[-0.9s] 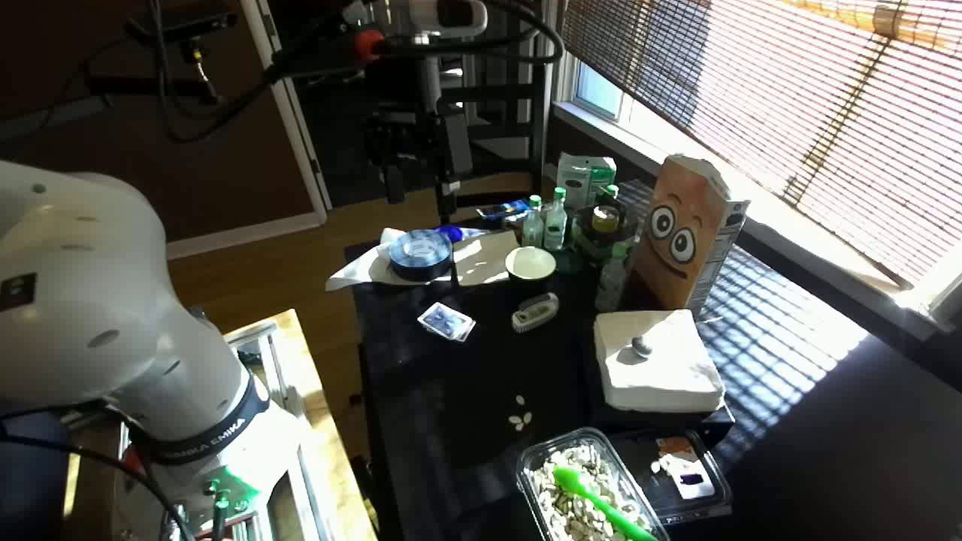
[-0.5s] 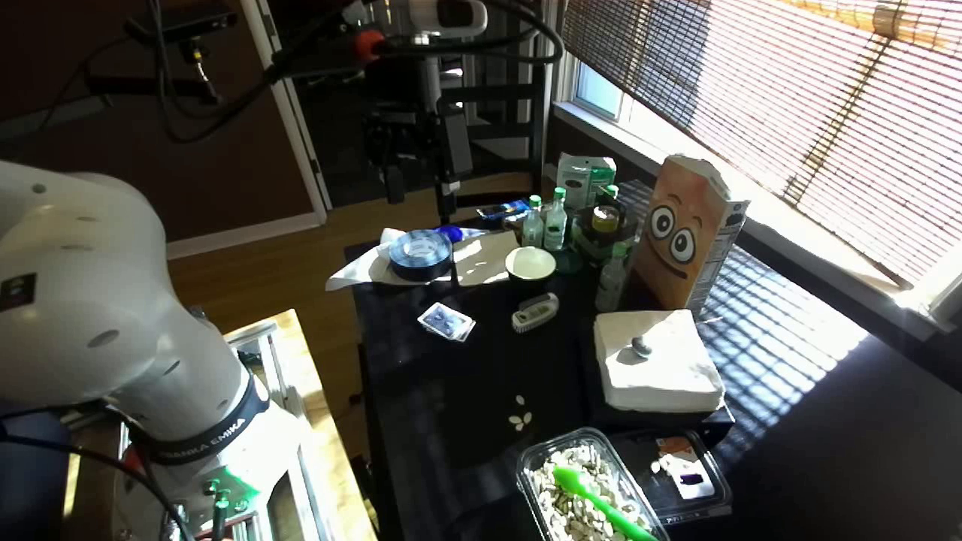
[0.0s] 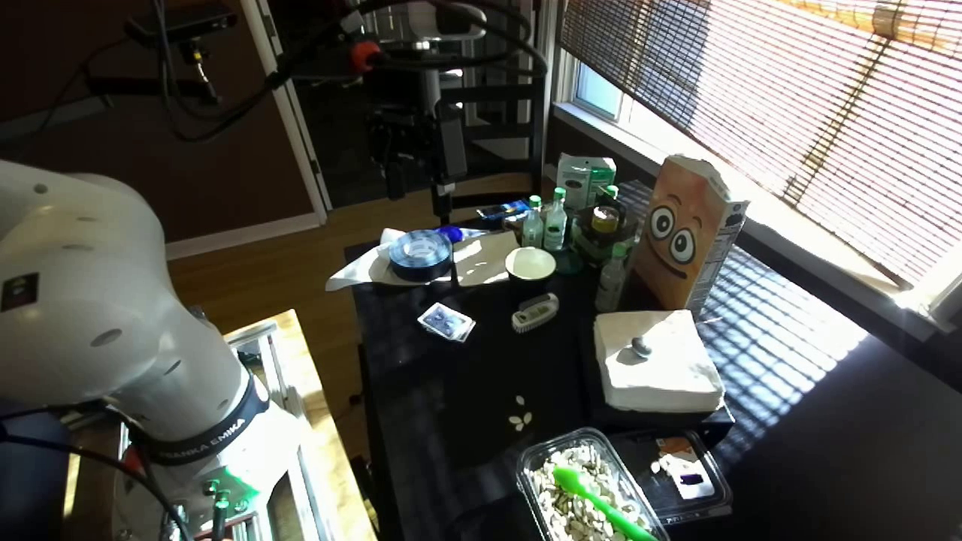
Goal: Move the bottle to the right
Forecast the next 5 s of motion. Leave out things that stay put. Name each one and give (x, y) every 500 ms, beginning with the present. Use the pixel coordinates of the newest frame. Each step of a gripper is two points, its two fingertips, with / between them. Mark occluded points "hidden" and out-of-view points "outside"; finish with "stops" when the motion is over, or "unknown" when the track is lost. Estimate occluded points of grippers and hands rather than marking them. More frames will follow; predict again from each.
gripper: (446, 213)/(403, 199) (461, 215)/(442, 191) (476, 255)/(466, 230) (474, 253)/(463, 229) (501, 283)/(495, 253) (527, 271)/(523, 239) (571, 246)/(560, 219) (581, 246)/(571, 221) (606, 250)/(583, 223) (610, 255)/(585, 229) (612, 263)/(588, 239)

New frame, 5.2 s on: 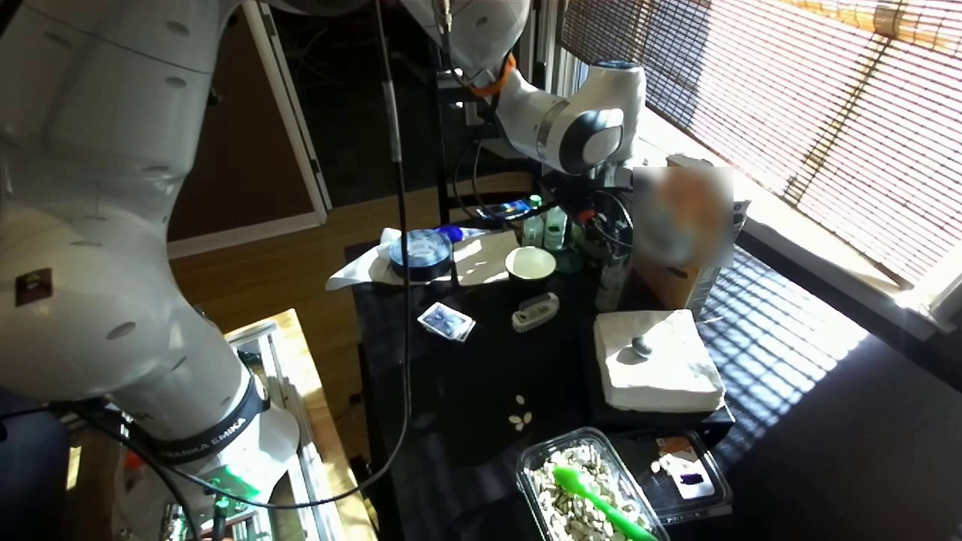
clear bottle with green cap: (612, 280) (612, 280) (613, 280) (616, 269) (651, 248) (690, 247) (717, 288) (742, 338) (769, 385) (803, 415) (798, 460)
gripper: (613, 264)/(591, 240) (626, 268)/(605, 246) (623, 267)/(614, 257) (623, 261)/(617, 252) (661, 231)/(655, 221) (713, 223)/(709, 211) (739, 270)/(740, 257) (794, 336)/(803, 324) (777, 363)/(788, 353) (819, 397)/(836, 388) (806, 439)/(823, 433)

